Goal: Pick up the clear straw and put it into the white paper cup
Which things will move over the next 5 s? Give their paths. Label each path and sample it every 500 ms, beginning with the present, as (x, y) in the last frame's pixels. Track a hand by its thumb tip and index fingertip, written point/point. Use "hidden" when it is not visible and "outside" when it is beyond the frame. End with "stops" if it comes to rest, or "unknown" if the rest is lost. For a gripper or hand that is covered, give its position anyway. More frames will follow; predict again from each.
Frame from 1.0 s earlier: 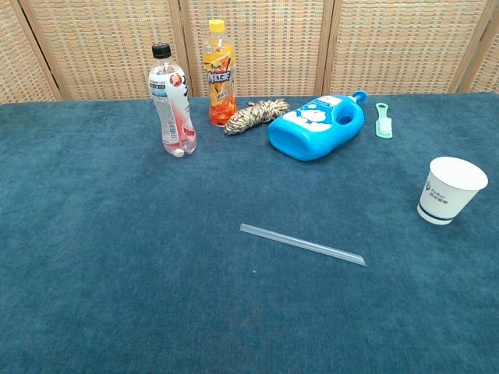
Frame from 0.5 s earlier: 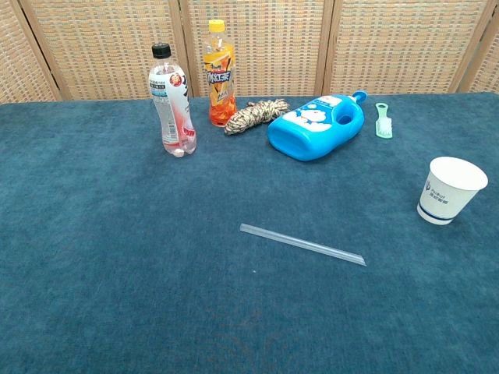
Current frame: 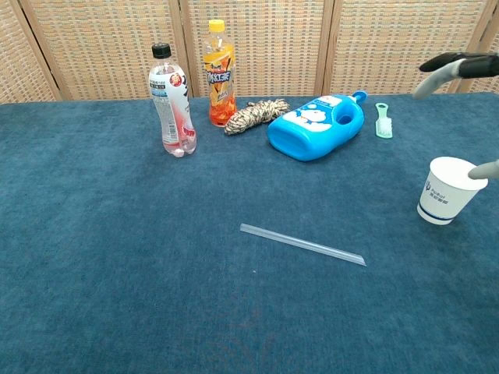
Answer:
clear plastic straw: (302, 244) (302, 244) (302, 244) (300, 247) (294, 256) (290, 262) (290, 263) (287, 256) (285, 189) (330, 75) (431, 84)
five-fingered robot hand: (470, 175)/(415, 96) (356, 206)/(329, 165) (292, 234)/(282, 209) (273, 249)/(266, 228) (259, 269)/(252, 249) (257, 277)/(249, 259) (258, 274)/(253, 260) (259, 269)/(257, 261) (258, 196)/(254, 189) (310, 56)/(304, 53) (416, 57)/(409, 55)

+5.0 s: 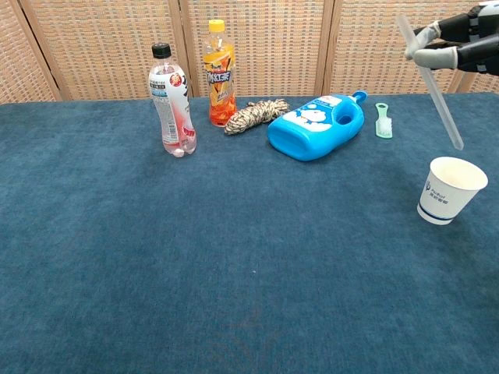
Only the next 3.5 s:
clear plastic straw: (431, 84) (453, 120) (448, 131) (441, 148) (440, 156) (444, 164) stops
white paper cup: (450, 190) (450, 190) (450, 190) (452, 190) (460, 192) stops
five-fingered robot hand: (416, 57)/(409, 55) (438, 95)/(431, 91) (430, 108)/(424, 105) (423, 126)/(418, 123) (421, 135)/(417, 130) (425, 144)/(420, 121) (437, 139)/(423, 82) outside

